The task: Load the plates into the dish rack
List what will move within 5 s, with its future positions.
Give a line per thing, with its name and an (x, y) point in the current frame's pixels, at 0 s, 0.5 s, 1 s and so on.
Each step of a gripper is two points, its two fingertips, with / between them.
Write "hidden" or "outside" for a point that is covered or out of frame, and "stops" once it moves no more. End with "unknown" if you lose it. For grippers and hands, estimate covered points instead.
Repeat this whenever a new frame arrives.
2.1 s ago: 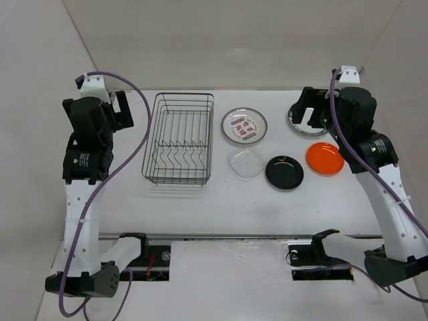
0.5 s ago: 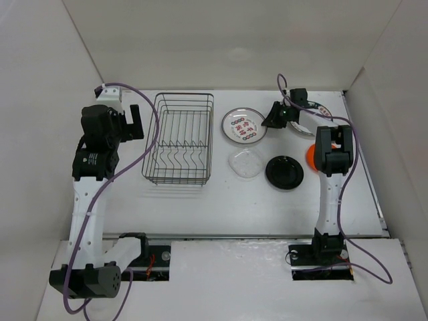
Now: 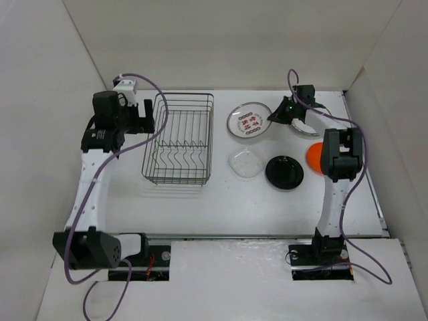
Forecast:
white plate with red characters: (249, 120) (241, 91) (212, 110) (184, 105) (149, 111) (140, 131) (149, 136) (153, 140) (157, 146) stops
robot's left gripper: (127, 119)/(153, 120) (179, 92)/(195, 98) (192, 101)/(201, 105) (191, 110)/(192, 110) (116, 105)/(118, 105) (128, 134)/(130, 133) (138, 141)/(139, 141) (135, 139)/(152, 138) (136, 117)/(162, 117) (148, 108)/(172, 112) (150, 111)/(172, 114)
robot's right gripper: (269, 119)/(269, 119) (258, 86)/(258, 86) (235, 101)/(235, 101) (221, 101)/(233, 100) (231, 107)/(248, 109) (234, 116)/(252, 118) (239, 118)/(256, 121) (253, 113)/(271, 117) (329, 113)/(343, 128) (323, 120)/(334, 132) (326, 127)/(326, 128)

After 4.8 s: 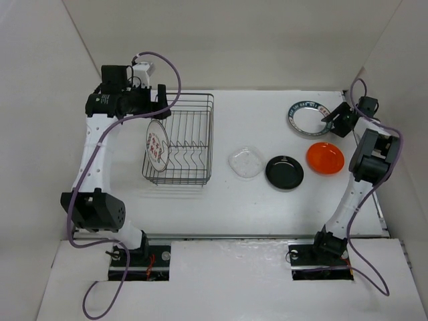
white plate with green rim: (310, 118) (303, 117) (269, 108) (231, 97) (217, 100) (191, 101) (166, 110) (163, 133) (163, 142) (163, 145) (164, 146)
robot's left gripper: (148, 109)/(171, 113) (151, 114)/(173, 116) (166, 84)/(185, 91) (196, 90)/(206, 95) (203, 91)/(204, 92) (178, 95)/(180, 95) (153, 117)/(155, 117) (153, 123)/(155, 124) (157, 134)/(159, 134) (150, 135)/(170, 139) (148, 89)/(178, 93)
robot's right gripper: (323, 121)/(331, 130) (323, 123)/(323, 123) (292, 95)/(292, 95) (253, 93)/(253, 93) (238, 95)/(238, 95) (245, 98)/(256, 101) (250, 106)/(265, 111) (253, 107)/(268, 112) (256, 107)/(271, 111) (258, 136)/(272, 134) (255, 148)/(262, 146)

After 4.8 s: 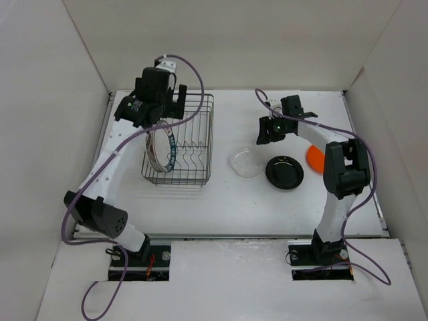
clear glass plate: (246, 162) (243, 161) (240, 154) (239, 110) (237, 111) (207, 123) (177, 134) (176, 141) (178, 146) (180, 151) (180, 151)
robot's left gripper: (150, 105)/(177, 110) (150, 92)/(180, 97) (163, 92)/(191, 98) (202, 91)/(223, 101) (222, 103)/(223, 104) (183, 105)/(184, 105) (163, 129)/(165, 129) (163, 127)/(164, 127) (164, 135)/(165, 135) (161, 137)/(183, 143) (182, 111)/(207, 122)
robot's right gripper: (257, 143)/(265, 141) (256, 154)/(259, 153) (255, 149)/(255, 149) (257, 103)/(257, 103) (255, 105)/(255, 105) (249, 107)/(269, 107) (249, 112)/(270, 113) (250, 115)/(271, 116) (252, 115)/(273, 115) (269, 122)/(290, 125) (293, 163)/(311, 172)

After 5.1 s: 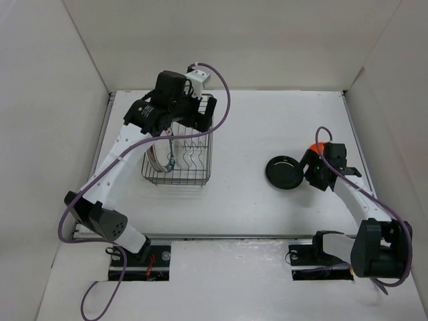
black plate: (284, 173) (282, 171) (280, 156) (271, 144) (259, 137) (209, 115) (185, 126) (186, 138) (189, 148) stops
robot's left gripper: (188, 111)/(212, 123) (198, 111)/(219, 124) (203, 109)/(224, 122) (241, 122)/(250, 132) (253, 135)/(253, 136) (204, 113)/(206, 114) (178, 131)/(180, 132) (180, 136)/(182, 137) (180, 145)/(189, 146) (192, 112)/(216, 118) (215, 110)/(235, 119)
robot's right gripper: (293, 172)/(309, 182) (294, 177)/(301, 182) (296, 170)/(296, 170) (290, 144)/(290, 144) (275, 139)/(277, 139) (265, 134)/(283, 138) (262, 140)/(281, 144) (269, 139)/(289, 144) (293, 142)/(312, 154) (321, 164)/(336, 182) (326, 166)/(338, 180)

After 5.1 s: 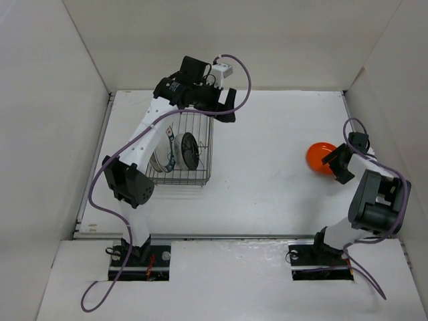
orange plate: (325, 159) (316, 152) (296, 140) (267, 131) (259, 129) (253, 132) (200, 103) (190, 136) (191, 140) (197, 152) (197, 152)
robot's left gripper: (216, 111)/(235, 120) (217, 111)/(235, 120) (224, 103)/(241, 113) (239, 108)/(253, 117) (239, 108)/(253, 116) (247, 126)/(248, 127) (184, 104)/(186, 104) (182, 134)/(183, 134) (184, 138)/(186, 138) (182, 138)/(204, 144) (113, 89)/(143, 84)
robot's right gripper: (325, 165)/(337, 178) (333, 166)/(333, 166) (318, 148)/(318, 148) (283, 133)/(283, 133) (279, 128)/(279, 128) (270, 120)/(287, 124) (271, 123)/(289, 128) (271, 129)/(289, 135) (272, 130)/(291, 135) (272, 131)/(291, 137) (298, 110)/(324, 114)

